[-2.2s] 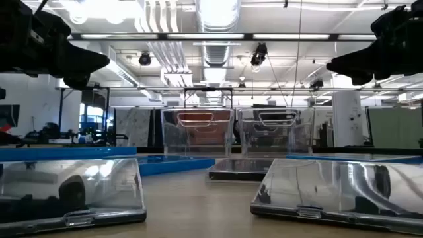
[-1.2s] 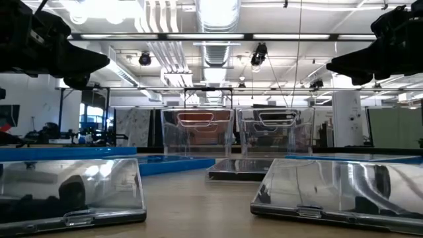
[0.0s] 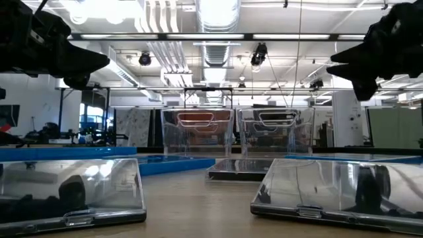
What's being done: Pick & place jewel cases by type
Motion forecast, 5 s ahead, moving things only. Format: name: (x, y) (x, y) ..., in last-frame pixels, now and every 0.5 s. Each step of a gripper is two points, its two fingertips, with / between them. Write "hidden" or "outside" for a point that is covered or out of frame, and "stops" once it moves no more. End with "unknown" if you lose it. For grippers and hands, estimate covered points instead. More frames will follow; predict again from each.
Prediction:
clear jewel case with dark tray: (248, 169) (248, 169) (248, 169) (248, 169) (248, 169) (248, 169) (248, 169) (248, 169) (248, 169) (248, 169) (237, 168)
robot's left gripper: (108, 71)/(107, 69) (108, 71)/(107, 69) (109, 62)/(108, 59) (114, 61)/(114, 57) (115, 45)/(114, 42) (131, 29)/(130, 17) (162, 51)/(163, 38) (182, 89)/(183, 79) (189, 108)/(189, 97) (205, 129)/(205, 118) (212, 152)/(212, 140)
robot's right gripper: (330, 62)/(327, 71) (320, 63)/(320, 73) (311, 71)/(315, 82) (339, 75)/(347, 84) (332, 97)/(343, 109) (334, 57)/(340, 83) (339, 104)/(352, 124) (305, 143)/(335, 159) (326, 158)/(362, 175) (306, 169)/(341, 187) (293, 167)/(323, 185)

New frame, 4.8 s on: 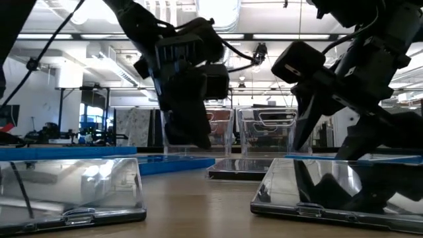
clear jewel case with dark tray: (248, 169) (220, 167) (218, 167) (219, 167) (219, 167) (222, 159) (226, 146) (231, 133) (233, 139) (233, 156) (233, 162)
slim black and clear jewel case: (354, 193) (340, 202) (327, 210) (326, 211) (326, 211) stops
blue plastic disc case: (142, 164) (126, 163) (126, 163) (125, 163) (124, 163) (123, 163) (122, 163) (121, 163) stops
robot's left gripper: (206, 148)/(206, 136) (240, 139)/(242, 129) (228, 116)/(231, 106) (194, 121)/(195, 105) (178, 177)/(183, 164) (187, 185)/(192, 175) (183, 186)/(186, 176) (182, 187)/(184, 178) (177, 191)/(180, 182) (177, 191)/(180, 182) (197, 188)/(201, 180)
robot's right gripper: (297, 169)/(330, 187) (266, 144)/(286, 166) (284, 127)/(294, 143) (265, 140)/(269, 148) (266, 154)/(270, 164) (310, 139)/(309, 163) (290, 97)/(293, 128) (265, 41)/(269, 79) (236, 79)/(252, 104) (257, 137)/(271, 148) (269, 168)/(278, 177)

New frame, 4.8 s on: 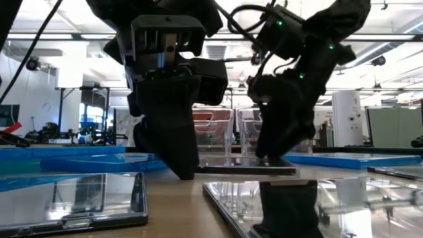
clear jewel case with dark tray: (233, 166) (233, 157) (229, 133) (220, 115) (238, 125) (274, 146) (311, 166) (307, 152) (293, 129) (279, 109) (264, 92)
robot's left gripper: (190, 190)/(194, 181) (197, 189)/(202, 182) (185, 201)/(189, 194) (189, 200)/(192, 194) (184, 205)/(187, 201) (220, 178)/(224, 170) (229, 176)/(233, 169) (202, 196)/(204, 190) (206, 196)/(208, 189) (208, 190)/(211, 183) (190, 125)/(192, 118)
robot's right gripper: (261, 162)/(270, 167) (284, 132)/(290, 152) (257, 62)/(265, 94) (237, 20)/(242, 60) (204, 14)/(208, 50) (339, 104)/(359, 122) (357, 169)/(384, 182) (323, 115)/(338, 141) (262, 47)/(277, 84) (280, 96)/(305, 124) (295, 90)/(297, 91)

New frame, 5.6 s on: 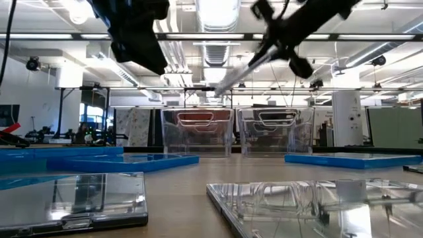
clear jewel case with dark tray: (246, 71) (260, 90) (273, 108) (275, 125) (275, 151) stops
slim black and clear jewel case: (325, 212) (325, 212) (325, 212) (325, 212) (325, 212) (325, 212) (325, 212) (311, 212) (296, 212) (276, 212) (239, 203)
slim black and clear jewel case: (61, 202) (61, 202) (61, 202) (61, 202) (61, 202) (61, 202) (61, 202) (60, 202) (59, 202) (58, 202) (49, 202)
robot's left gripper: (163, 71)/(165, 66) (163, 82)/(167, 78) (165, 88)/(170, 85) (164, 89)/(169, 85) (164, 89)/(169, 86) (158, 103)/(159, 97) (172, 86)/(169, 75) (169, 133)/(157, 118) (155, 142)/(142, 126) (129, 155)/(114, 140) (129, 157)/(115, 142)
robot's right gripper: (249, 70)/(249, 70) (285, 90)/(285, 91) (299, 102)/(299, 103) (285, 114)/(284, 115) (263, 90)/(268, 87) (313, 62)/(316, 75) (368, 99)/(387, 116) outside outside (382, 72)/(399, 140) (245, 148)/(266, 178)

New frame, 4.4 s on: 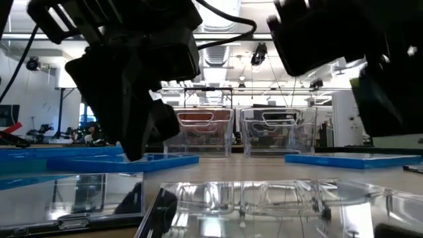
slim black and clear jewel case: (284, 213) (245, 208) (215, 184) (235, 180) (263, 176) (263, 176) (243, 175) (236, 157) (229, 140) (231, 123) (269, 104)
slim black and clear jewel case: (59, 202) (53, 202) (34, 198) (15, 194) stops
robot's left gripper: (131, 154)/(116, 139) (129, 157)/(115, 142) (136, 170)/(131, 160) (170, 165)/(172, 156) (167, 148)/(171, 140) (157, 170)/(160, 160) (170, 197)/(173, 188) (171, 195)/(173, 186) (178, 194)/(181, 186) (180, 178)/(182, 169) (180, 90)/(183, 81)
robot's right gripper: (404, 33)/(422, 113) (276, 149)/(297, 186) (233, 94)/(252, 122) (285, 115)/(305, 136) (312, 136)/(336, 152) (309, 158)/(334, 179) (293, 123)/(314, 151) (251, 93)/(269, 121) (263, 84)/(277, 106) (269, 94)/(270, 95) (288, 59)/(288, 59)

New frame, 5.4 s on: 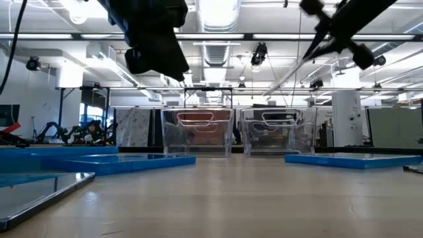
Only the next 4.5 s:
slim black and clear jewel case: (291, 74) (276, 116) (276, 136) (278, 149) stops
slim black and clear jewel case: (15, 194) (15, 194) (15, 194) (15, 194) (15, 194) (55, 193) (120, 190) (127, 190) (159, 189) (235, 183)
robot's left gripper: (182, 78)/(186, 70) (168, 95)/(172, 89) (146, 104)/(145, 97) (58, 122)/(37, 110) outside (68, 187)/(26, 185) (230, 111)/(228, 109) (17, 106)/outside (40, 182)/outside (181, 149)/(172, 152)
robot's right gripper: (303, 61)/(304, 61) (275, 111)/(278, 112) (285, 98)/(299, 107) (328, 69)/(337, 85) (296, 71)/(306, 96) (290, 74)/(301, 99) (296, 77)/(311, 103) (304, 80)/(317, 107) (268, 114)/(293, 149) (261, 139)/(289, 172)

